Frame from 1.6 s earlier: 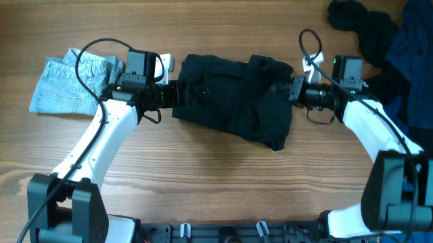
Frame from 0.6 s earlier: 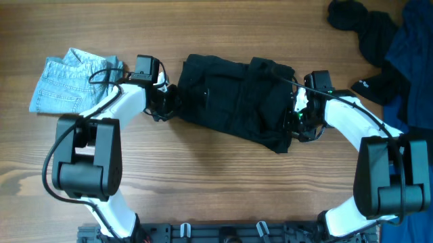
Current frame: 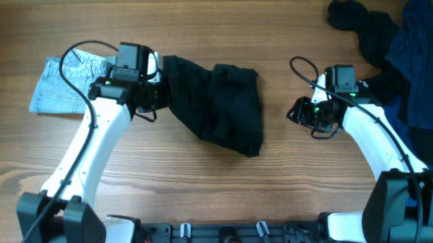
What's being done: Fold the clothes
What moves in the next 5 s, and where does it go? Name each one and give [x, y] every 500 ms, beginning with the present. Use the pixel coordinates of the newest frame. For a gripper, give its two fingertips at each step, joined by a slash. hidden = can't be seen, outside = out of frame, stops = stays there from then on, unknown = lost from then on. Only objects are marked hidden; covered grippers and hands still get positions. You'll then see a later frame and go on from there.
black shorts: [216, 103] [239, 107] [255, 109] [259, 108] [260, 107] stops
robot's left gripper: [175, 95]/[175, 95] [248, 119]/[248, 120] [265, 114]/[265, 114] [282, 115]/[282, 115] [272, 117]/[290, 130] [240, 86]/[263, 96] [241, 85]/[241, 85] [253, 68]/[254, 68] [258, 87]/[258, 87] [263, 84]/[263, 84] [212, 53]/[243, 57]
robot's right gripper: [289, 115]/[303, 121] [291, 117]/[305, 124] [302, 129]/[304, 130] [298, 136]/[298, 136] [297, 136]/[299, 137] [298, 129]/[305, 132] [280, 113]/[280, 113] [282, 124]/[282, 124] [283, 125]/[283, 125] [283, 124]/[284, 125] [278, 124]/[287, 128]

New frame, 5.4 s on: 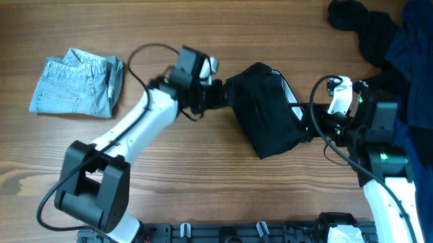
black shorts: [266, 109] [253, 96] [239, 83] [175, 56] [86, 36] [77, 54] [81, 64] [60, 80] [64, 75] [67, 78] [67, 79]
folded light blue denim shorts: [77, 84] [77, 84] [77, 84] [77, 84] [77, 84] [77, 84] [76, 86] [71, 94] stops
robot's left gripper: [215, 102]/[241, 96] [249, 126]/[271, 117] [257, 120]/[258, 119] [176, 58]/[176, 58] [53, 27]/[54, 27] [69, 49]/[69, 49] [95, 80]/[96, 80] [60, 113]/[65, 100] [31, 82]/[31, 80] [65, 90]/[65, 90] [30, 62]/[59, 44]
robot's right gripper: [289, 106]/[306, 106] [288, 111]/[305, 112] [288, 111]/[305, 113] [288, 113]/[305, 115] [289, 113]/[305, 116] [289, 114]/[304, 118] [287, 115]/[301, 119] [287, 115]/[301, 119] [286, 113]/[300, 117] [285, 113]/[299, 117] [285, 103]/[299, 105]

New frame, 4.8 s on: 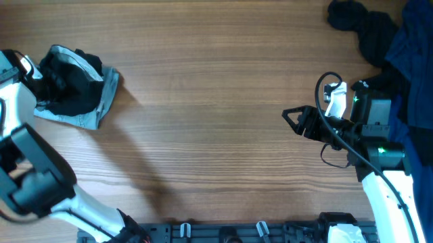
robot's left gripper: [60, 89]/[65, 85] [69, 98]/[109, 89] [69, 123]/[111, 113] [69, 123]/[111, 113] [68, 124]/[111, 113] [68, 124]/[111, 113] [68, 124]/[111, 114] [97, 119]/[139, 123] [125, 128]/[160, 137] [130, 126]/[164, 136] [130, 126]/[164, 136]
robot's right gripper: [285, 113]/[298, 117] [291, 83]/[309, 75] [282, 95]/[308, 82] [286, 91]/[309, 82] [298, 131]/[336, 117] [288, 135]/[322, 121] stops

